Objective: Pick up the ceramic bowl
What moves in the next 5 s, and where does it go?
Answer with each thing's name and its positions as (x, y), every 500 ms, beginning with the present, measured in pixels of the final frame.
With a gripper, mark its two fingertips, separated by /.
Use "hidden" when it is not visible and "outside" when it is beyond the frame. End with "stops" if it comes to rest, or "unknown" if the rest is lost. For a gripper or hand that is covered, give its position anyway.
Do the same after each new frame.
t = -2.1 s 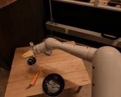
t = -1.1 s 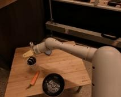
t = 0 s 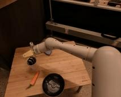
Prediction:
robot's right gripper: (22, 56)/(31, 50) (22, 56)/(31, 50) (23, 54)/(33, 48) (30, 51)/(43, 45) (36, 51)/(49, 45) (37, 55)/(50, 47) (42, 68)/(53, 59) (42, 78)/(54, 69) (46, 81)/(57, 74) (53, 79)/(65, 75) (53, 81)/(65, 77)

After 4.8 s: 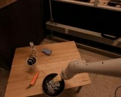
black ceramic bowl: (54, 85) (54, 85) (52, 86) (47, 88) (43, 89) (43, 89) (43, 89) (43, 89) (43, 89) (42, 90) (41, 90)
robot's right gripper: (54, 80)/(65, 77) (52, 82)/(63, 78) (50, 84)/(62, 80) (53, 83)/(57, 82) (53, 82)/(54, 81) (48, 82)/(56, 79) (47, 82)/(58, 78) (46, 83)/(58, 78) (45, 83)/(56, 78) (44, 84)/(52, 80) (43, 85)/(51, 81)

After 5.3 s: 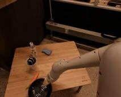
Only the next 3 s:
black ceramic bowl: (40, 91) (40, 91) (39, 91) (38, 91) (40, 87) (44, 82) (49, 76)
robot's right gripper: (42, 85)/(50, 81) (42, 86)/(50, 82) (43, 86)/(49, 83) (46, 84)/(47, 84) (47, 83)/(48, 83) (54, 78)/(55, 78) (58, 75)/(59, 75)

